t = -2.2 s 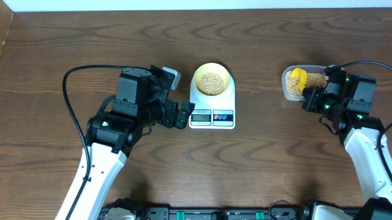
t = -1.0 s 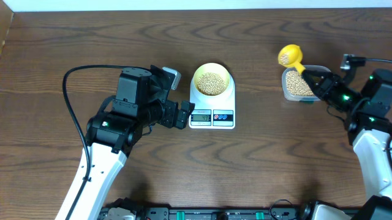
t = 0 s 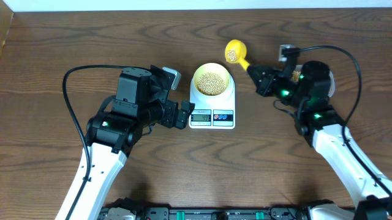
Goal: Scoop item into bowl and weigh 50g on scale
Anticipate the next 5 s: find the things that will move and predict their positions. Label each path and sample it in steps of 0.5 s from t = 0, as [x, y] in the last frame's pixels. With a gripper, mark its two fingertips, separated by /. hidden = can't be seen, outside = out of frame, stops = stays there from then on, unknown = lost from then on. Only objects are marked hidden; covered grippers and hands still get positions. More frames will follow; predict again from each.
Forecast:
yellow measuring scoop: [243, 60] [231, 64] [226, 67] [226, 66] [226, 66] [224, 68] [224, 68] [230, 64] [249, 56] [282, 55] [310, 68]
robot's right gripper: [248, 69]/[248, 69] [235, 75]/[235, 75] [233, 77]/[233, 77] [234, 76]/[234, 76] [234, 75]/[234, 75] [231, 78]/[231, 78] [232, 77]/[232, 77] [231, 76]/[231, 76] [250, 66]/[250, 66] [285, 58]/[285, 58] [325, 78]/[325, 78]

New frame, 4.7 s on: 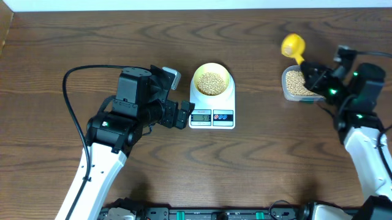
yellow measuring scoop: [299, 56] [318, 76] [313, 80] [307, 66] [280, 42] [240, 25] [216, 61] [218, 73] [223, 77] [223, 81] [221, 82]
robot's right gripper: [303, 64]/[303, 64] [321, 84]/[321, 84] [314, 88]/[314, 88] [313, 81]/[313, 81] [290, 35]/[290, 35] [244, 35]/[244, 35] [219, 76]/[219, 76] [222, 80]/[222, 80] [228, 84]/[228, 84] [229, 88]/[229, 88] [225, 90]/[225, 90]

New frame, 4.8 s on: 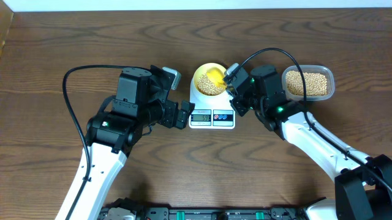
yellow measuring scoop: [222, 81] [218, 84] [215, 87] [216, 85] [221, 78] [248, 64] [289, 55] [325, 83] [325, 87] stops
robot's right gripper: [227, 89]/[227, 89] [224, 90]/[224, 90] [221, 94]/[221, 94] [220, 94]/[220, 94] [228, 83]/[228, 83] [232, 76]/[232, 76] [310, 61]/[310, 61] [320, 89]/[320, 89] [316, 85]/[350, 90] [343, 76]/[382, 83] [344, 79]/[387, 87]

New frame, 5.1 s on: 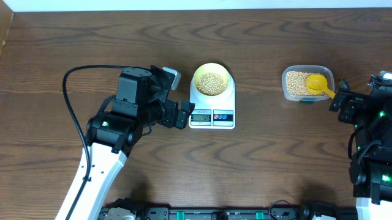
robot's right gripper: [343, 82]/[385, 90] [343, 82]/[386, 91] [335, 97]/[375, 105] [315, 118]/[356, 120] [309, 118]/[349, 119] [302, 121]/[339, 122] [300, 121]/[336, 122] [296, 122]/[331, 122] stops

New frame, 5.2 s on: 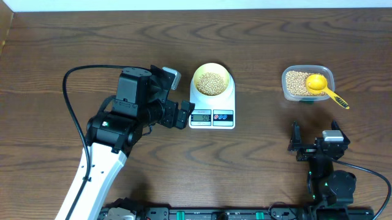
robot's left gripper: [165, 94]/[193, 106] [165, 94]/[193, 106] [165, 94]/[193, 106] [165, 94]/[193, 106] [165, 94]/[193, 106] [165, 94]/[193, 106] [165, 94]/[193, 106] [165, 79]/[194, 93] [136, 70]/[168, 77] [108, 82]/[145, 86] [104, 107]/[142, 112]

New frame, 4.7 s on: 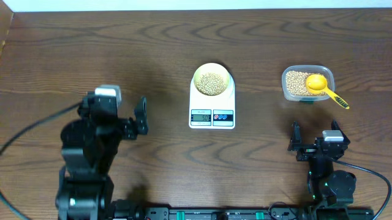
robot's left gripper: [106, 94]/[143, 99] [104, 110]/[142, 114] [103, 108]/[141, 111] [98, 113]/[136, 114] [99, 116]/[136, 115] [99, 120]/[133, 117] [105, 126]/[137, 122] stops

